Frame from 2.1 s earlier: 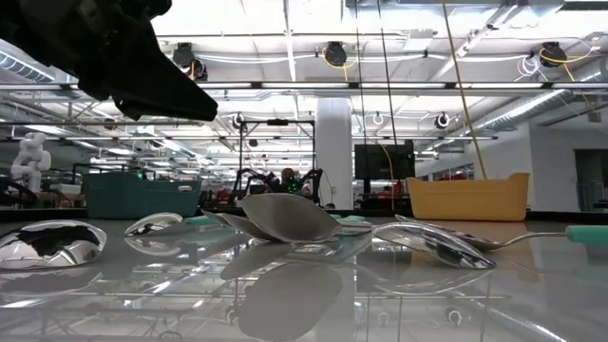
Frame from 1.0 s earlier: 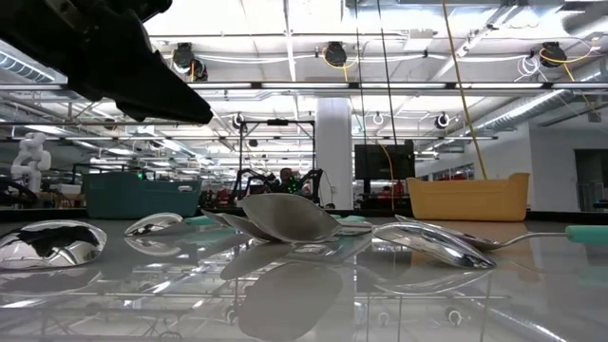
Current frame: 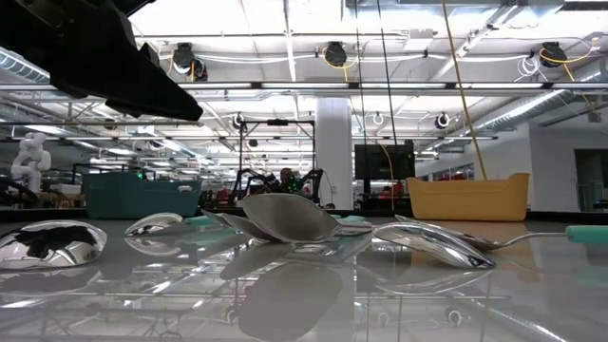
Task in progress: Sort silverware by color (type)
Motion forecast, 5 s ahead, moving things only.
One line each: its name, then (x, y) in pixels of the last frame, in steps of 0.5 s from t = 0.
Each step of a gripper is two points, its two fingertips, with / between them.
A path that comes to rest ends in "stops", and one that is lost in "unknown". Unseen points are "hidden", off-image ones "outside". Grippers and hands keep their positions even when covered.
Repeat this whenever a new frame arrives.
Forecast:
gray-handled spoon: (298, 219) (298, 219) (298, 219) (298, 219) (298, 219) (298, 219) (298, 219) (298, 219) (298, 219) (295, 219) (263, 222)
gray-handled spoon: (422, 242) (422, 242) (422, 242) (422, 242) (422, 242) (422, 242) (422, 242) (422, 242) (422, 242) (422, 242) (392, 238)
teal-handled spoon: (523, 235) (523, 235) (523, 235) (523, 235) (523, 235) (523, 235) (523, 235) (523, 235) (522, 234) (518, 229) (499, 198)
teal-handled spoon: (329, 225) (329, 225) (329, 225) (329, 225) (329, 225) (329, 225) (329, 225) (329, 225) (329, 225) (329, 225) (288, 225)
robot's left gripper: (202, 114)/(196, 109) (202, 114)/(196, 109) (197, 125)/(190, 120) (196, 135)/(191, 131) (216, 119)/(214, 115) (250, 71)/(249, 36) (305, 134)/(318, 146) (290, 178)/(315, 183) (357, 151)/(409, 144) (362, 220)/(416, 229) (364, 232)/(386, 239)
robot's right gripper: outside outside outside outside (395, 207)/(404, 193) (408, 178)/(404, 156) (478, 169)/(467, 146) (524, 164)/(504, 157) (528, 134)/(501, 134) (593, 142)/(544, 144) outside/(561, 150)

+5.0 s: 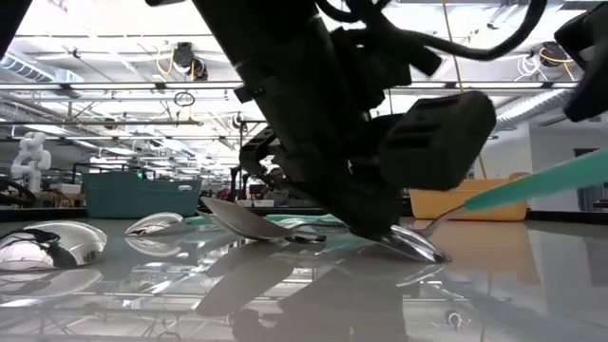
gray-handled spoon: (263, 222) (275, 227) (268, 223) (272, 223) (277, 223) (281, 223) (308, 178) (334, 133) (315, 30) hidden hidden
gray-handled spoon: (392, 238) (387, 237) (387, 237) (387, 238) (387, 238) (388, 239) (358, 237) (329, 234) stops
teal-handled spoon: (499, 198) (503, 235) (503, 235) (504, 235) (505, 236) (505, 237) (507, 235) stops
robot's left gripper: (364, 232)/(386, 239) (370, 168)/(370, 168) (345, 140)/(348, 140) (340, 167)/(369, 171) (326, 213)/(350, 229) (336, 239)/(353, 248) (353, 191)/(356, 192) (380, 127)/(383, 127) (395, 14)/(398, 14) outside outside
robot's right gripper: outside/(561, 150) outside outside outside outside outside outside outside outside outside outside

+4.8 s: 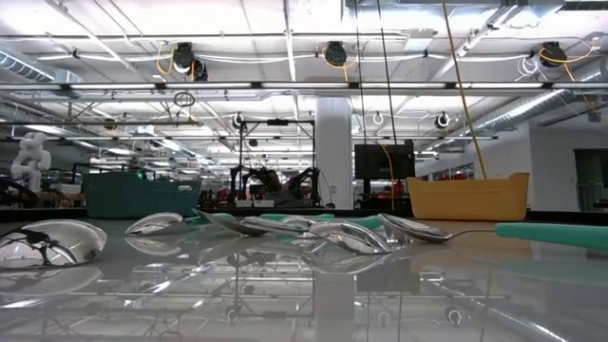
gray-handled spoon: hidden hidden (333, 1) (352, 11) (384, 27) hidden hidden hidden hidden hidden hidden

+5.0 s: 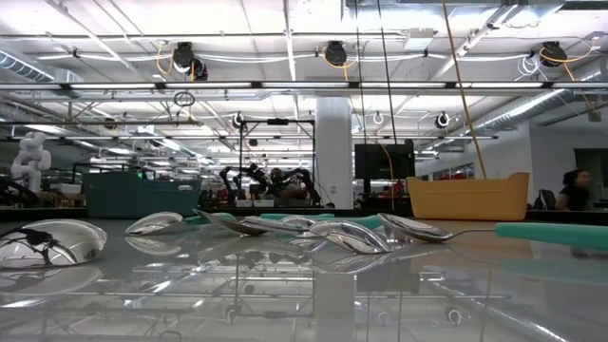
robot's left gripper: outside outside outside outside outside outside outside outside (334, 58)/(357, 65) (305, 120)/(308, 128) (323, 160)/(305, 170)
robot's right gripper: outside outside outside outside outside outside outside outside outside/(585, 39) (606, 123)/(580, 111) outside/(597, 120)

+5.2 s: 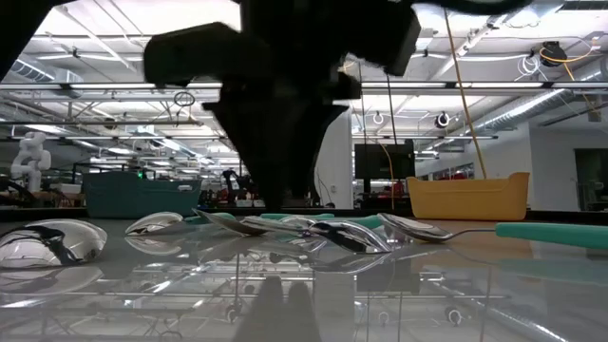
teal-handled spoon: (285, 225) (285, 225) (285, 225) (285, 225) (285, 225) (278, 226) (267, 226) stops
robot's left gripper: (299, 192)/(275, 203) (318, 203)/(296, 216) (308, 231)/(298, 238) (309, 219)/(293, 225) (311, 236)/(290, 243) (304, 251)/(300, 253) (334, 187)/(334, 187) outside outside outside outside
robot's right gripper: outside outside outside outside outside outside/(593, 111) outside outside outside outside outside

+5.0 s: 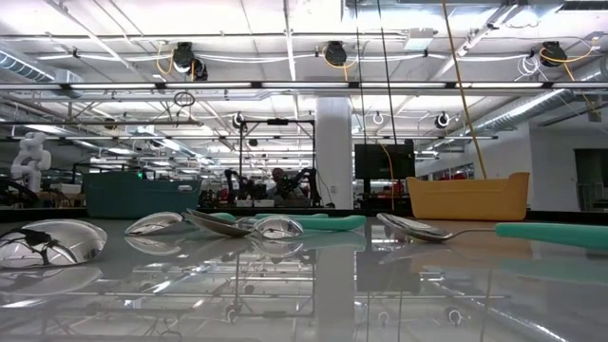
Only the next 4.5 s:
robot's left gripper: outside outside outside outside outside outside outside outside (430, 13)/outside (520, 127)/(551, 128)

